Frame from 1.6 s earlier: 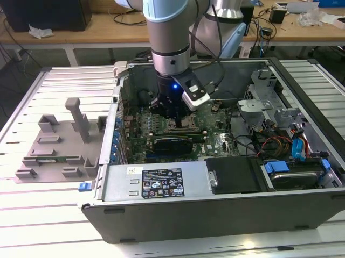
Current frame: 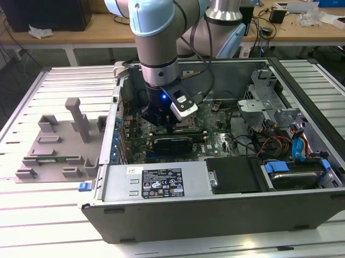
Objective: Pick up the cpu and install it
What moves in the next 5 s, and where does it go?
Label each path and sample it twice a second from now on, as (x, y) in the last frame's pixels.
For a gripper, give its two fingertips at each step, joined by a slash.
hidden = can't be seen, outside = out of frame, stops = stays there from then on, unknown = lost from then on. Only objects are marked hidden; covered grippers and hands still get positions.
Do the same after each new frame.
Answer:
gripper: (170, 133)/(170, 133) (170, 131)/(170, 131) (169, 132)/(169, 132) (169, 131)/(169, 131) (168, 131)/(168, 131) (167, 130)/(167, 130) (165, 129)/(165, 129) (165, 129)/(165, 129) (165, 126)/(165, 126) (165, 124)/(165, 124) (172, 127)/(172, 127)

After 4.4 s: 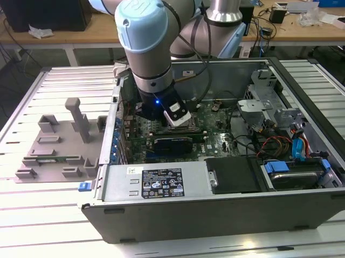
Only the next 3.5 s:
metal CPU socket retention lever: (181, 128) (182, 128) (187, 127) (193, 126) (194, 126) (195, 126) stops
gripper: (165, 124)/(165, 124) (169, 127)/(169, 127) (181, 126)/(181, 126) (189, 124)/(189, 124) (186, 122)/(186, 122) (183, 118)/(183, 118) stops

